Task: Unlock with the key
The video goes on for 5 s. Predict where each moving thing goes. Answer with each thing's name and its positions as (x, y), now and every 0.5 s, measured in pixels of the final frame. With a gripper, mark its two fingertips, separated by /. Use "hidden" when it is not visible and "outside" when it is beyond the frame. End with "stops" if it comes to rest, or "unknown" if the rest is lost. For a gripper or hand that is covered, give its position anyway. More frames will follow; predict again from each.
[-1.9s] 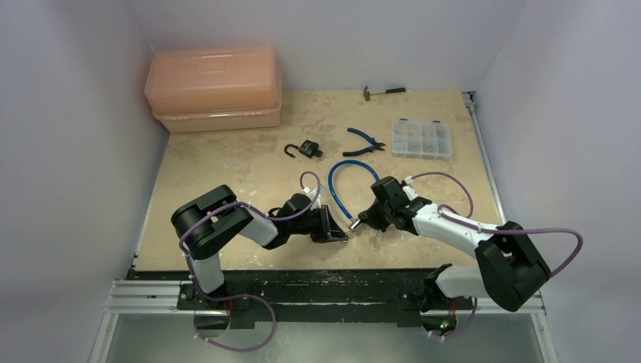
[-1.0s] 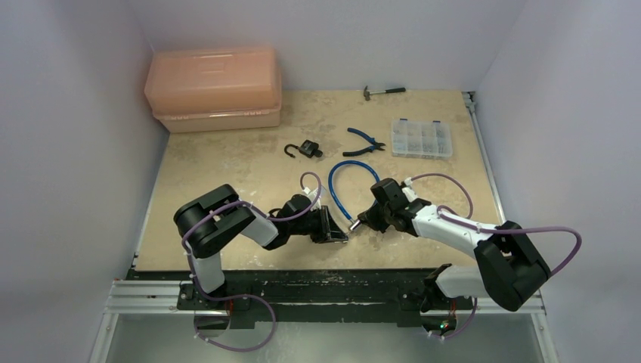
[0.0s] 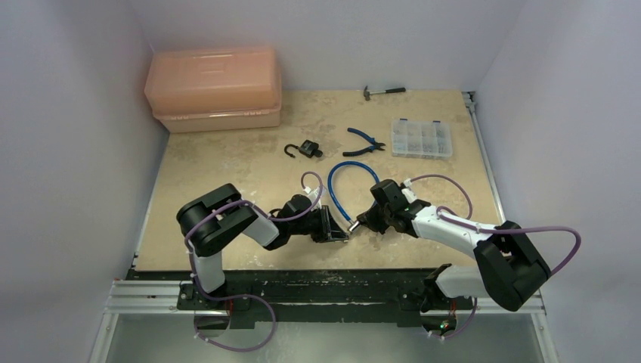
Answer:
blue cable lock: (354, 195) (355, 195) (356, 195) (359, 194) (359, 194) (356, 194) (351, 196) (348, 196) (342, 200) stops
robot's left gripper: (346, 237)/(347, 237) (348, 237)/(349, 236) (350, 236)/(351, 235) (347, 233)/(349, 234) (346, 230)/(347, 231) (344, 229)/(346, 230) (344, 230)/(345, 231) (346, 233)/(347, 235) (352, 230)/(356, 245) (344, 223)/(357, 248) (316, 208)/(340, 218)

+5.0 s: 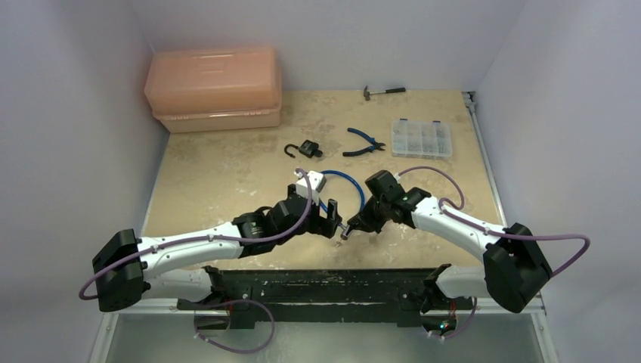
small silver key: (340, 242) (339, 242) (339, 242) (339, 241) (339, 241) (339, 241) (340, 241) (342, 243) (348, 242) (357, 240) (364, 234)
robot's left gripper: (316, 207)/(340, 218) (316, 218)/(335, 214) (323, 219)/(336, 213) (331, 216)/(338, 213) (332, 221)/(342, 217) (336, 220)/(342, 218) (341, 219)/(342, 218) (335, 217)/(336, 216) (327, 214)/(328, 213) (301, 214)/(303, 213) (287, 222)/(288, 221)
robot's right gripper: (351, 223)/(354, 226) (351, 223)/(353, 225) (350, 222)/(352, 225) (351, 222)/(353, 224) (351, 222)/(353, 224) (351, 222)/(353, 224) (351, 222)/(353, 224) (353, 221)/(355, 223) (357, 221)/(360, 223) (368, 217)/(371, 219) (378, 213)/(380, 215)

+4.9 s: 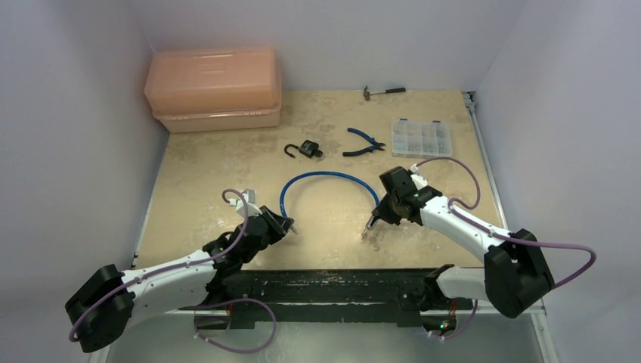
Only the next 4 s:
small silver key: (365, 234) (364, 234) (369, 233) (375, 232) (381, 232) (386, 231) stops
robot's left gripper: (288, 220)/(290, 219) (285, 224)/(287, 223) (284, 221)/(286, 220) (280, 220)/(288, 216) (275, 215)/(294, 208) (265, 179)/(290, 174) (240, 150)/(271, 149) (231, 147)/(265, 147) (231, 149)/(265, 149)
robot's right gripper: (377, 213)/(379, 215) (377, 215)/(379, 216) (372, 209)/(375, 211) (363, 199)/(380, 211) (362, 179)/(385, 194) (374, 155)/(398, 170) (385, 145)/(410, 157) (388, 164)/(411, 169) (384, 169)/(406, 173)

